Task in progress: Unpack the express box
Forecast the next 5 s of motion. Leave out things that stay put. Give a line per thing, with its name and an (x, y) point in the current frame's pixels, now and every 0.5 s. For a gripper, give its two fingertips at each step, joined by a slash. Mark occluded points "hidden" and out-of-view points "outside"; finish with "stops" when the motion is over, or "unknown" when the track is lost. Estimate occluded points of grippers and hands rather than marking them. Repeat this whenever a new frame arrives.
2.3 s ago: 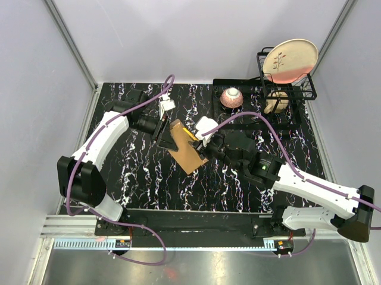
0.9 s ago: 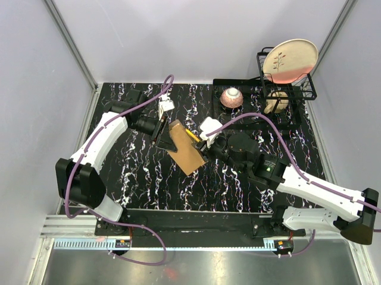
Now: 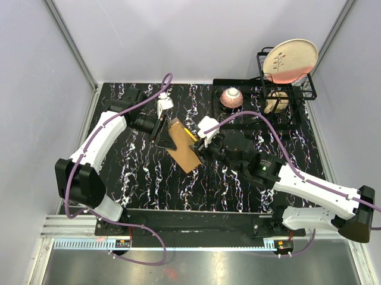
brown cardboard box: (183, 145) (183, 142) (183, 140) (180, 148) (184, 155) (183, 155) (183, 162) (184, 163) (186, 159) (193, 164) (189, 174)
yellow utility knife: (196, 140) (196, 141) (202, 149) (204, 151) (206, 160) (197, 178) (198, 170) (207, 167) (211, 166) (208, 152) (206, 149)
left gripper: (176, 149)/(183, 135) (177, 145)/(183, 132) (176, 144)/(183, 131) (174, 152)/(184, 140) (177, 162)/(188, 150) (177, 161)/(189, 150) (176, 168)/(190, 157) (178, 170)/(190, 159) (179, 166)/(190, 154) (185, 166)/(194, 154) (182, 173)/(190, 161)
right gripper: (190, 146)/(199, 140) (192, 152)/(200, 142) (199, 155)/(205, 148) (201, 160)/(207, 151) (200, 176)/(209, 160) (196, 197)/(202, 177) (195, 185)/(202, 168) (197, 169)/(204, 163) (199, 161)/(207, 159) (196, 146)/(203, 144) (193, 141)/(200, 139)

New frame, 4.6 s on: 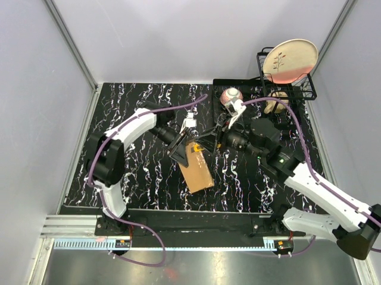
brown cardboard box: (195, 167) (187, 177) stops
yellow utility knife: (207, 147) (205, 150) (216, 154) (218, 161) (210, 174) (198, 182) (194, 188) (191, 192) (192, 193) (203, 185) (215, 176)
left gripper: (187, 167)/(196, 154) (179, 176)/(188, 163) (183, 178)/(190, 164) (183, 169)/(187, 153) (177, 148)/(178, 143) (177, 151)/(179, 148) (176, 159)/(178, 155) (178, 162)/(181, 158) (184, 160)/(185, 156) (182, 159)/(184, 156) (180, 159)/(182, 155)
right gripper: (194, 140)/(201, 138) (193, 142)/(199, 140) (206, 147)/(211, 142) (207, 154)/(211, 150) (199, 168)/(204, 165) (189, 177)/(194, 173) (185, 180)/(190, 177) (184, 183)/(189, 180) (184, 186)/(189, 183) (195, 178)/(201, 174) (207, 169)/(212, 166)

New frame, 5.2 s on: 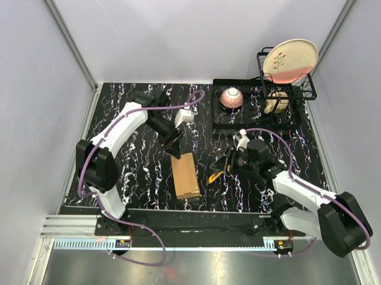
brown cardboard box: (186, 176) (186, 176) (186, 176) (186, 176) (185, 176) (183, 176) (183, 176) (183, 176) (183, 174) (182, 171) (182, 167)
yellow utility knife: (218, 173) (227, 172) (236, 170) (244, 169) stops
right gripper: (210, 167)/(215, 163) (215, 166)/(218, 161) (220, 165)/(221, 159) (225, 164)/(224, 157) (191, 193)/(197, 181) (185, 198)/(190, 187) (180, 203)/(186, 194) (181, 204)/(186, 195) (186, 204)/(189, 195) (186, 201)/(190, 192) (184, 195)/(190, 188)

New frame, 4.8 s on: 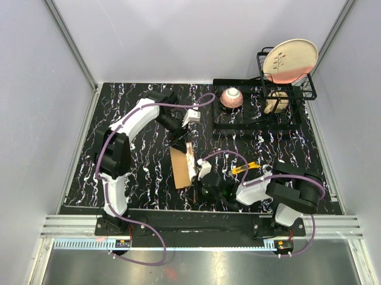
brown cardboard box: (183, 166) (175, 171) (166, 176) (168, 177) (174, 178) (175, 177) (176, 173) stops
left gripper: (185, 153)/(188, 150) (185, 169)/(188, 165) (186, 188)/(189, 184) (186, 188)/(190, 183) (183, 184)/(186, 179) (175, 186)/(178, 181) (179, 180)/(178, 171) (181, 177)/(180, 169) (180, 176)/(180, 167) (184, 152)/(187, 146) (182, 170)/(184, 159)
right gripper: (186, 196)/(190, 189) (187, 191)/(191, 185) (190, 186)/(194, 180) (188, 188)/(193, 180) (201, 188)/(204, 179) (196, 189)/(206, 178) (203, 185)/(216, 175) (204, 187)/(217, 176) (204, 185)/(217, 175) (207, 181)/(219, 172) (207, 180)/(219, 172)

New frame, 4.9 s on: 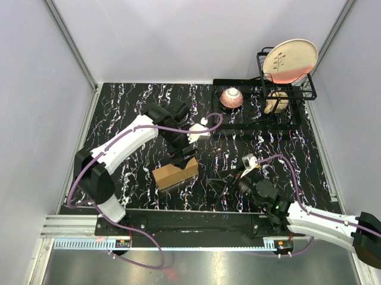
brown cardboard box: (176, 172) (176, 172) (178, 169) (189, 154) (191, 148) (192, 153) (193, 158) (190, 162) (186, 165) (183, 168) (181, 169)
left gripper: (182, 169)/(185, 159) (182, 175)/(182, 161) (185, 170)/(183, 158) (193, 156)/(191, 141) (191, 151)/(190, 130) (188, 155)/(188, 133) (185, 159)/(186, 135) (180, 164)/(183, 142) (173, 170)/(179, 150) (169, 172)/(178, 156) (171, 170)/(182, 157)
right gripper: (207, 180)/(219, 172) (208, 179)/(219, 172) (207, 179)/(219, 171) (205, 177)/(218, 167) (200, 173)/(214, 159) (195, 170)/(212, 156) (191, 167)/(209, 153) (187, 168)/(203, 154) (183, 171)/(196, 156) (181, 174)/(192, 157) (182, 177)/(194, 155)

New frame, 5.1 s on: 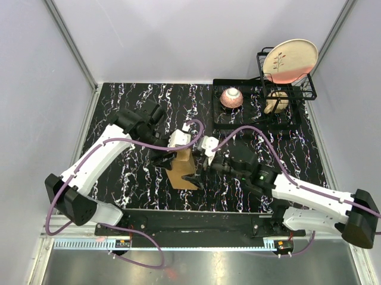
yellow utility knife: hidden hidden hidden (245, 169) (245, 169) (245, 169) (245, 169) (245, 171) (246, 173) (245, 168) (238, 146)
left gripper: (171, 169)/(182, 157) (171, 166)/(183, 156) (174, 176)/(186, 163) (172, 173)/(186, 159) (182, 153)/(196, 144) (224, 168)/(230, 156) (236, 173)/(240, 162) (239, 174)/(241, 165) (241, 176)/(243, 167) (241, 170)/(242, 163) (236, 150)/(237, 143)
right gripper: (182, 177)/(194, 154) (200, 173)/(213, 150) (205, 172)/(219, 150) (208, 172)/(224, 150) (230, 165)/(247, 146) (260, 158)/(276, 141) (262, 159)/(278, 144) (264, 158)/(280, 143) (266, 156)/(281, 142) (270, 155)/(285, 142) (279, 153)/(295, 143)

